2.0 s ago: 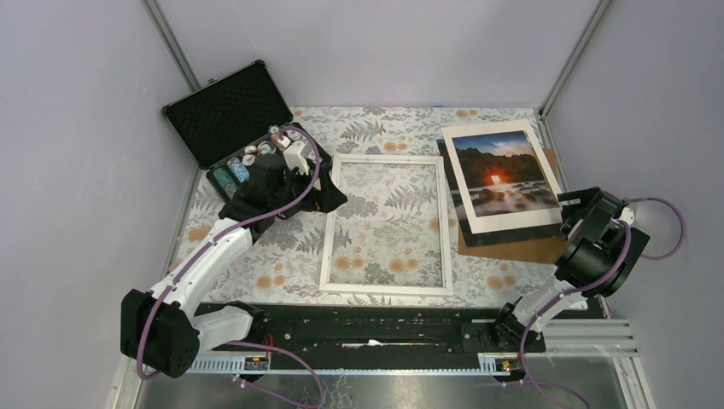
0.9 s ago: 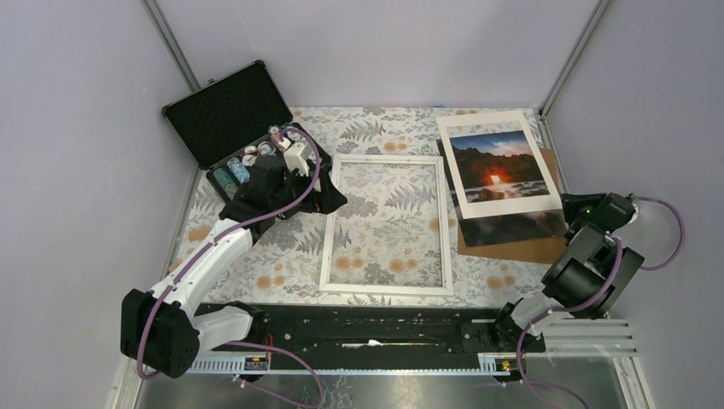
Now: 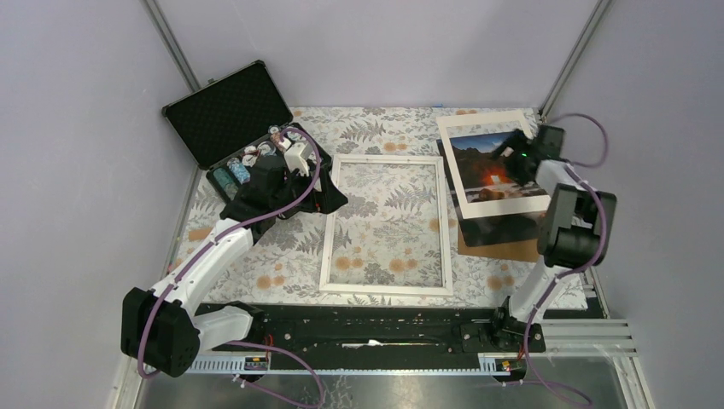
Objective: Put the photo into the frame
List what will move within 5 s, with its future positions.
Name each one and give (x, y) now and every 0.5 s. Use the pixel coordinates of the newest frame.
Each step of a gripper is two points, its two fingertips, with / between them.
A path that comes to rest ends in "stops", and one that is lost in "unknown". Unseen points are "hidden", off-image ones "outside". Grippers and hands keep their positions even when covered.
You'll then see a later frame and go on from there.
cream mat border: (497, 163) (497, 163) (496, 169) (494, 179) (492, 189) (491, 193) (491, 193) (491, 193) (495, 190) (497, 181) (511, 158)
robot's left gripper: (324, 196)/(347, 199) (323, 195)/(347, 198) (324, 195)/(347, 199) (348, 211)/(370, 214) (425, 204)/(446, 210) (423, 221)/(446, 224) (389, 188)/(415, 205) (377, 197)/(402, 216) (374, 194)/(399, 214) stops
robot's right gripper: (490, 157)/(507, 174) (453, 174)/(473, 186) (451, 200)/(471, 212) (457, 226)/(479, 242) (503, 186)/(521, 209) (453, 201)/(477, 212) (454, 218)/(472, 217) (457, 221)/(472, 217) (457, 217)/(469, 213) (470, 206)/(470, 206) (497, 172)/(497, 172)

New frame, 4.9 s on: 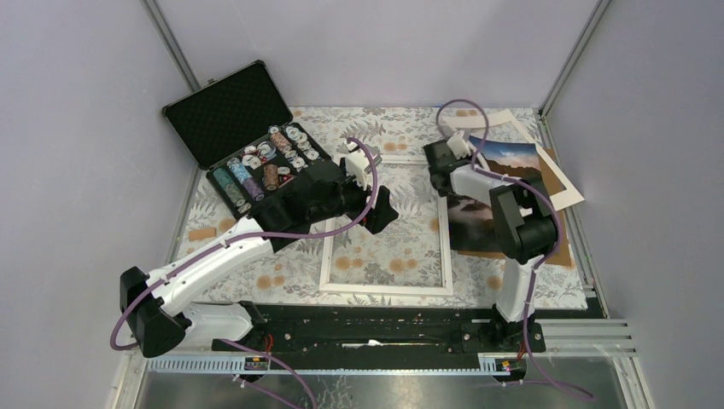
cream mat border: (508, 163) (528, 125) (471, 140) (413, 155) (378, 172) (382, 192) (386, 211) (389, 223) stops
robot's left gripper: (372, 192)/(397, 213) (372, 192)/(397, 213) (365, 186)/(392, 205) (315, 157)/(347, 165) (308, 155)/(340, 161) (311, 155)/(343, 162) (315, 157)/(347, 165) (317, 158)/(348, 166) (318, 158)/(349, 166) (320, 159)/(351, 167) (326, 162)/(356, 171)
robot's right gripper: (490, 179)/(490, 179) (514, 140)/(514, 140) (498, 146)/(498, 146) (438, 145)/(438, 145) (433, 200)/(433, 200) (442, 226)/(442, 226) (443, 227)/(443, 227) (436, 227)/(436, 227) (436, 224)/(439, 226) (445, 210)/(467, 219) (464, 193)/(487, 209)

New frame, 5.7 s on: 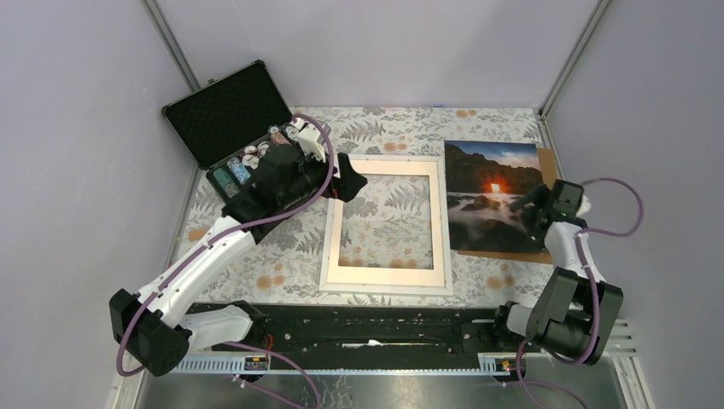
sunset landscape photo: (497, 197) (497, 197) (497, 197) (494, 188) (493, 184) (509, 161) (468, 189) (429, 209) (400, 221) (394, 217) (388, 213)
robot's left gripper: (338, 169)/(366, 179) (342, 174)/(370, 184) (342, 174)/(370, 184) (343, 174)/(371, 184) (344, 174)/(372, 185) (343, 174)/(371, 184) (302, 162)/(335, 162) (257, 160)/(291, 148) stops
robot's right gripper: (513, 209)/(531, 235) (555, 223)/(561, 253) (556, 227)/(558, 256) (549, 218)/(550, 241) (544, 209)/(543, 222) (544, 171)/(544, 171) (445, 137)/(445, 137) (369, 226)/(369, 226) (363, 244)/(363, 244) (350, 238)/(350, 238) (346, 245)/(346, 245)

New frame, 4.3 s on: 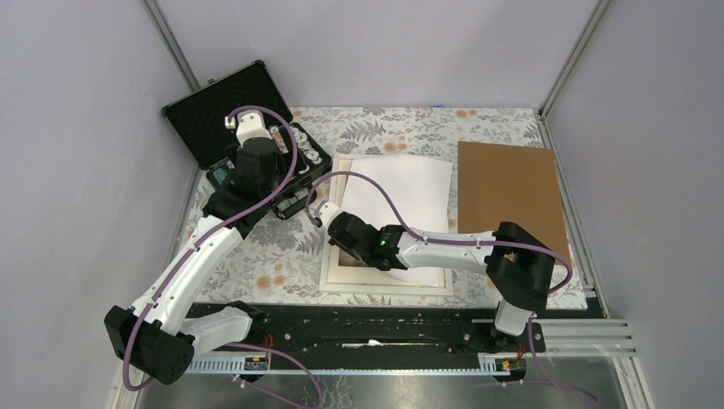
robot's left gripper: (260, 160)/(295, 149) (262, 160)/(297, 149) (261, 158)/(296, 148) (262, 158)/(297, 149) (303, 171)/(334, 166) (326, 200)/(353, 193) (334, 208)/(359, 198) (337, 209)/(360, 197) (337, 209)/(360, 197) (329, 188)/(354, 181) (325, 183)/(351, 178)
robot's right gripper: (353, 237)/(353, 237) (347, 240)/(347, 240) (343, 254)/(352, 235) (330, 245)/(354, 223) (420, 178)/(439, 189) (425, 151)/(436, 161) (421, 158)/(433, 166) (416, 160)/(427, 168) (418, 158)/(424, 168) (421, 175)/(421, 175) (422, 180)/(422, 180)

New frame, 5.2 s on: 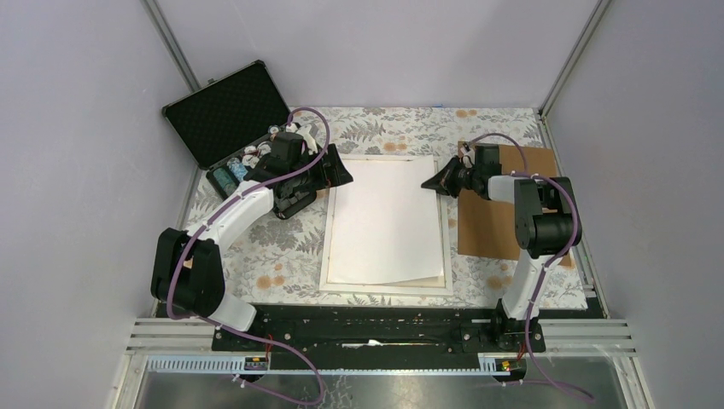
robot's left gripper: (325, 183)/(351, 178) (326, 183)/(351, 178) (327, 183)/(352, 178) (327, 183)/(352, 178) (334, 185)/(358, 181) (357, 194)/(382, 195) (449, 233)/(475, 246) (456, 229)/(484, 240) (458, 228)/(488, 231) stops
robot's right gripper: (422, 185)/(422, 185) (422, 185)/(422, 185) (420, 184)/(421, 185) (457, 160)/(485, 171) (525, 196)/(547, 219) (545, 204)/(562, 231) (562, 214)/(574, 243) (564, 219)/(575, 248) (557, 212)/(576, 236) (556, 210)/(576, 234) (548, 200)/(566, 222)

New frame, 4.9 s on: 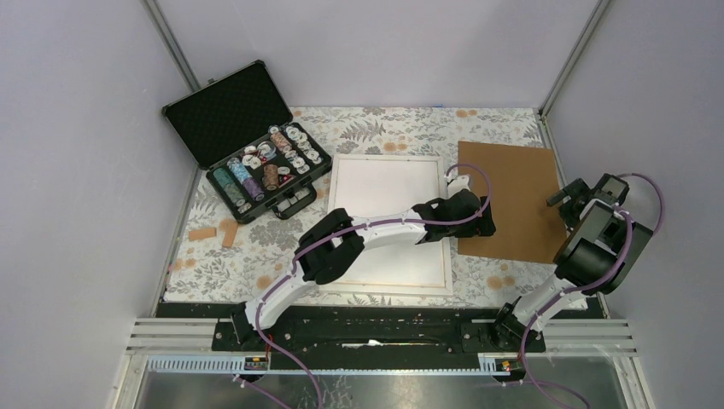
brown backing board: (510, 201) (503, 198) (503, 198) (503, 198) (504, 197) (508, 193) (510, 191) (512, 190) (512, 185) (511, 175) (504, 164)
robot's right gripper: (549, 204)/(567, 226) (531, 191)/(544, 212) (533, 197)/(550, 219) (537, 196)/(556, 218) (540, 195)/(560, 217) (548, 199)/(570, 220) (545, 187)/(566, 207) (549, 191)/(572, 210) (545, 188)/(566, 206) (550, 156)/(567, 173) (541, 145)/(555, 157)

